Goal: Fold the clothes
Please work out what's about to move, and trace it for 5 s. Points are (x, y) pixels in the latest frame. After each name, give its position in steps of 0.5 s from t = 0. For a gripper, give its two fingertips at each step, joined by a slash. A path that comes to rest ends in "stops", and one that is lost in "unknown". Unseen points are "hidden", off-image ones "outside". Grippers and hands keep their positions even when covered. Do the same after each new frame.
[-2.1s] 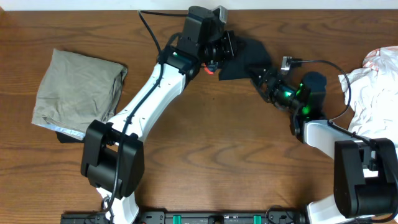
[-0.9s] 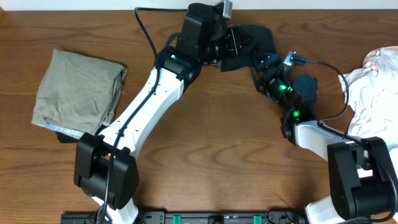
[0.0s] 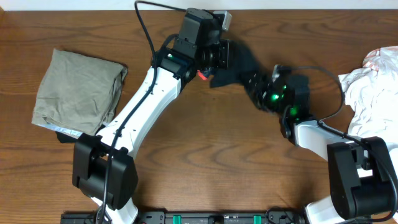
dark shorts with red waistband: (230, 65) (226, 67) (214, 64) (195, 66) (190, 70) (187, 68) (186, 68) (178, 71) (153, 80) (132, 84) (120, 85)
robot's left gripper: (234, 49)/(235, 49) (220, 60)/(220, 60) (214, 51)/(215, 51) (192, 56)/(193, 56) (182, 57)/(183, 57) (181, 53)/(181, 53) (180, 54)/(181, 54) (174, 55)/(175, 55) (150, 68)/(151, 68) (108, 70)/(109, 70) (97, 74)/(98, 74)
robot's right gripper: (238, 78)/(244, 90) (236, 100)/(245, 111) (252, 101)/(261, 114) (252, 107)/(262, 119) (252, 108)/(261, 120) (252, 109)/(261, 120) (251, 109)/(261, 121) (251, 110)/(261, 121) (251, 110)/(261, 122) (252, 112)/(261, 123) (282, 111)/(290, 125)

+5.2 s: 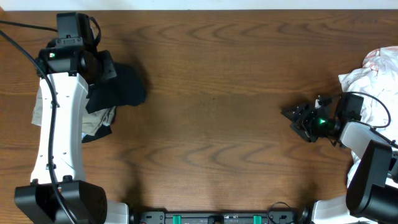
dark shorts with red waistband: (116, 86) (132, 86) (188, 75) (196, 86) (204, 97) (227, 76) (236, 80) (241, 94) (234, 91) stops
robot's left gripper: (99, 74)/(100, 74) (122, 76)/(123, 76) (177, 63)/(178, 62) (216, 63)/(216, 63) (204, 94)/(205, 94) (225, 66)/(225, 66) (250, 68)/(250, 68) (231, 91)/(232, 91) (211, 89)/(220, 90) (204, 88)/(219, 91) (197, 100)/(214, 105)
robot's right gripper: (283, 113)/(291, 126) (283, 113)/(291, 127) (282, 114)/(290, 127) (281, 115)/(290, 128) (281, 115)/(290, 128) (281, 115)/(290, 128) (281, 115)/(290, 128) (281, 115)/(290, 128) (281, 115)/(290, 128) (278, 117)/(287, 128) (277, 118)/(286, 128)

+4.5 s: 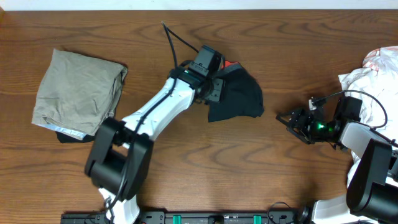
dark shorts with red waistband: (234, 91) (233, 91) (233, 91) (233, 91) (234, 98) (236, 106) (238, 112) (238, 115) (238, 116) (236, 116) (234, 117)
robot's left gripper: (204, 87)/(219, 90) (199, 102)/(215, 106) (207, 112)/(221, 119) (209, 113)/(222, 120) (214, 115)/(223, 120) (237, 133)/(237, 133) (236, 145)/(242, 142) (213, 144)/(231, 141) (194, 110)/(215, 109) (200, 86)/(220, 89) (213, 87)/(233, 95)
robot's right gripper: (277, 117)/(287, 128) (277, 118)/(286, 128) (276, 118)/(286, 128) (276, 119)/(286, 129) (276, 119)/(286, 129) (276, 119)/(285, 129) (276, 119)/(285, 130) (271, 128)/(279, 138) (257, 128)/(268, 133) (249, 127)/(261, 132) (250, 133)/(259, 137)

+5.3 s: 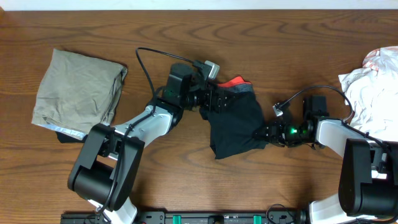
dark shorts with red waistband: (234, 117) (237, 121) (240, 124) (240, 123) (239, 121) (239, 120) (240, 120) (218, 108) (188, 93) (157, 78) (142, 78)
robot's left gripper: (217, 85)/(237, 94) (230, 108)/(248, 118) (234, 109)/(250, 120) (225, 91)/(243, 99) (209, 123)/(232, 116) (208, 145)/(230, 133) (221, 143)/(235, 133) (217, 142)/(218, 141) (161, 106)/(162, 106) (139, 81)/(139, 81) (113, 73)/(113, 72)
robot's right gripper: (253, 135)/(257, 137) (254, 142)/(256, 144) (265, 149)/(273, 156) (263, 138)/(274, 148) (263, 133)/(275, 143) stops

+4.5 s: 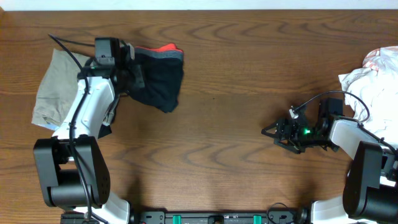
dark shorts with red waistband: (155, 77) (141, 78) (130, 78) (128, 69) (94, 46) (84, 64) (73, 83) (73, 85) (73, 88) stops
robot's left gripper: (138, 80)/(138, 80) (110, 73)/(111, 73) (102, 74)/(103, 74) (115, 61)/(115, 61) (76, 54)/(77, 54) (66, 90)/(67, 89) (52, 103)/(52, 103) (34, 116)/(50, 102) (45, 95)/(62, 81) (98, 99)/(119, 96) (81, 104)/(101, 99)

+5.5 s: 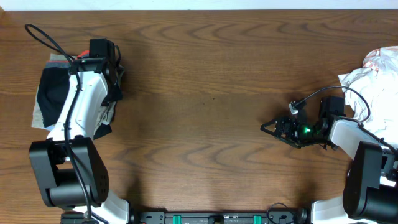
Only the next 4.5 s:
dark shorts with red waistband: (73, 89) (73, 89) (73, 89) (76, 91) (81, 97) (84, 100) stops
robot's left gripper: (85, 104)/(104, 99) (85, 109)/(103, 104) (85, 107)/(96, 104) (86, 111)/(86, 111) (86, 114)/(98, 111) (85, 108)/(102, 104) (111, 89)/(111, 89) (121, 97)/(121, 97) (126, 113)/(128, 112) (103, 73)/(120, 71)

